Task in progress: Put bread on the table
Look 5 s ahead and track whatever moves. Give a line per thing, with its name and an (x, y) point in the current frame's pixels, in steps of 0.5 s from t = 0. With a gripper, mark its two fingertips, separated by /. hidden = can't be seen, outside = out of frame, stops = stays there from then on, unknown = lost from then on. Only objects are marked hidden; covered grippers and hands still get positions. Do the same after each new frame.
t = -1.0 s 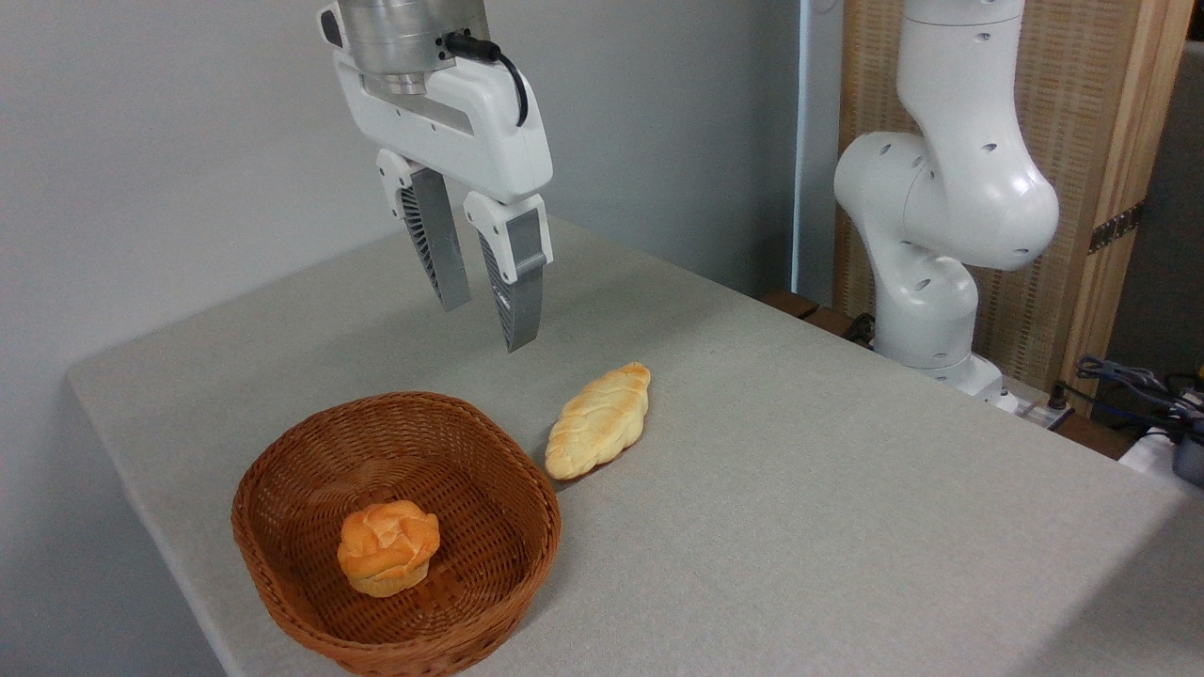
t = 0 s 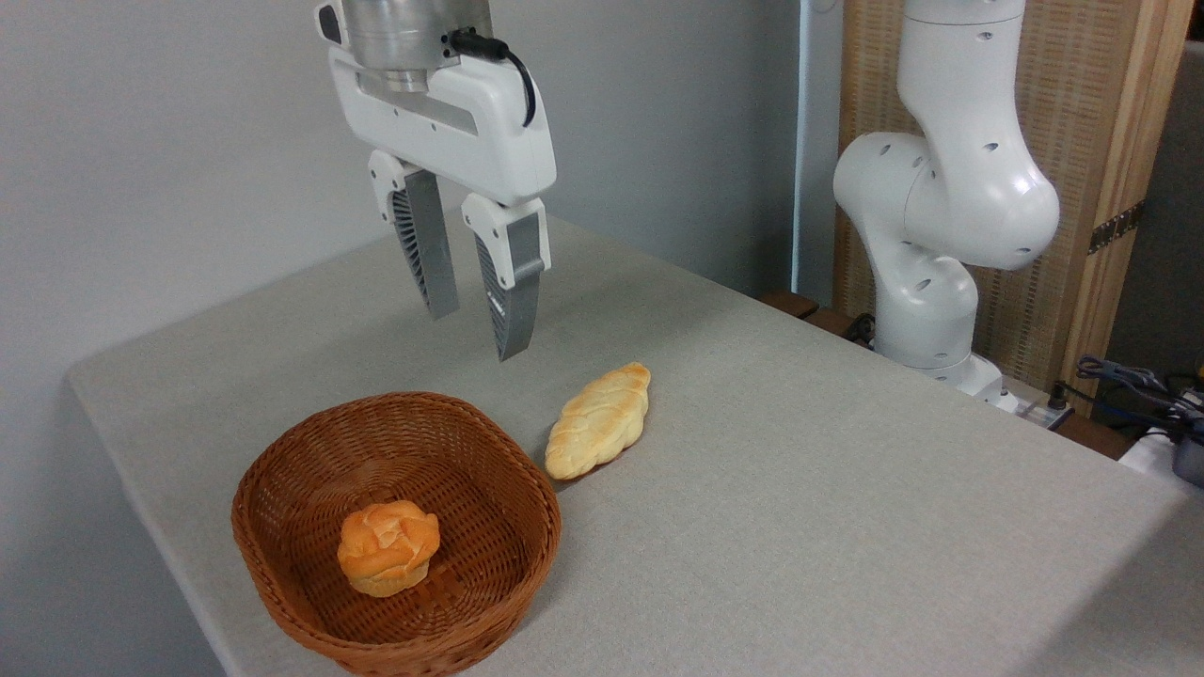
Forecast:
orange round bread bun: (388, 547) (388, 547) (388, 547) (387, 547) (386, 546) (386, 546) (386, 547) (386, 546) (391, 518) (404, 450) (536, 400)
robot gripper: (440, 316)/(506, 357) (391, 384)/(468, 431) (363, 449)/(440, 502) (357, 477)/(432, 527) (352, 504)/(424, 553) (350, 522)/(417, 568) (355, 524)/(410, 568) (357, 525)/(404, 566) (363, 496)/(405, 533) (377, 424)/(417, 459) (512, 375)/(541, 403)

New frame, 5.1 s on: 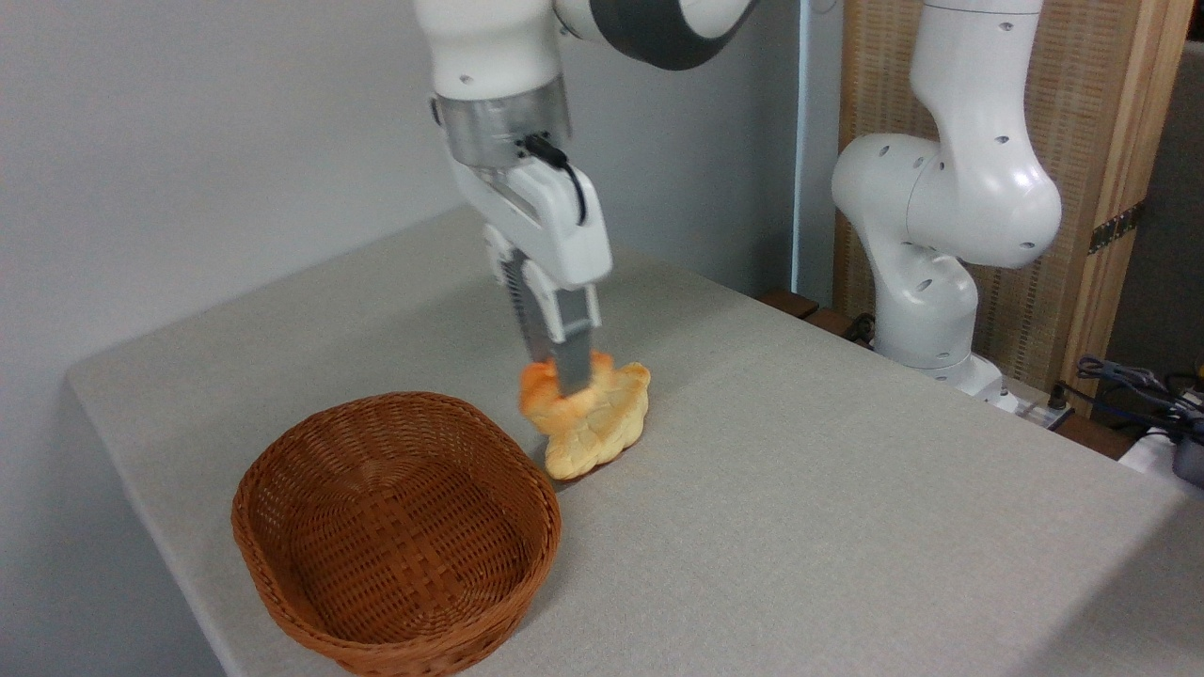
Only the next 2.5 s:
orange round bread bun: (568, 391) (655, 438) (685, 475) (709, 504) stops
robot gripper: (546, 367)/(572, 393) (634, 419)/(662, 444) (631, 416)/(673, 451) (618, 408)/(672, 450) (549, 378)/(611, 416) (442, 346)/(506, 387)

